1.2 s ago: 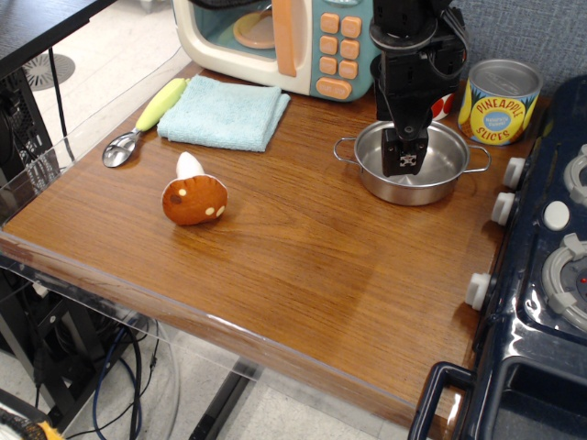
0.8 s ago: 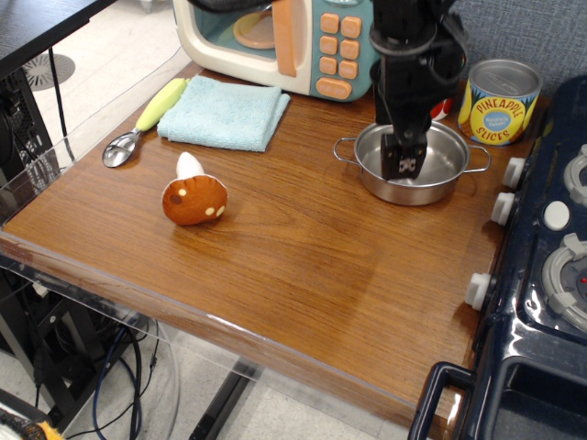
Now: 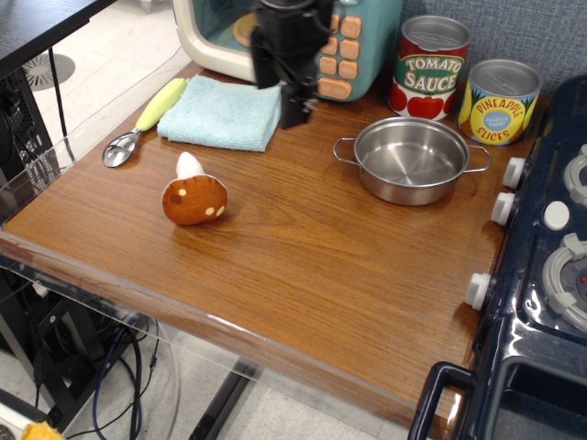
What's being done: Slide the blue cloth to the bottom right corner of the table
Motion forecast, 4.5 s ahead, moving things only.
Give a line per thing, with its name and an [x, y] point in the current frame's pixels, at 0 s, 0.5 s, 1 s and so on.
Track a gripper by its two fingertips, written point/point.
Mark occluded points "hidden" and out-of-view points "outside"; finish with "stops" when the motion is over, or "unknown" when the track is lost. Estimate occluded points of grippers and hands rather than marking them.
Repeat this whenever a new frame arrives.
light blue folded cloth: [224, 114] [224, 114] [224, 114] [220, 124] [228, 137] [251, 154] [297, 205] [333, 255] [357, 289] [367, 301]
plush mushroom with brown cap: [194, 192] [194, 192] [194, 192] [194, 192] [194, 192] [194, 194] [189, 219] [184, 234] stops
black robot gripper: [292, 126]/[265, 87] [260, 117]/[227, 86] [247, 120]/[207, 95] [238, 140]/[198, 117] [242, 156]/[204, 131] [260, 176]/[225, 146] [297, 230]/[269, 191] [326, 285]/[304, 236] [348, 313]/[330, 258] [359, 308]/[344, 248]

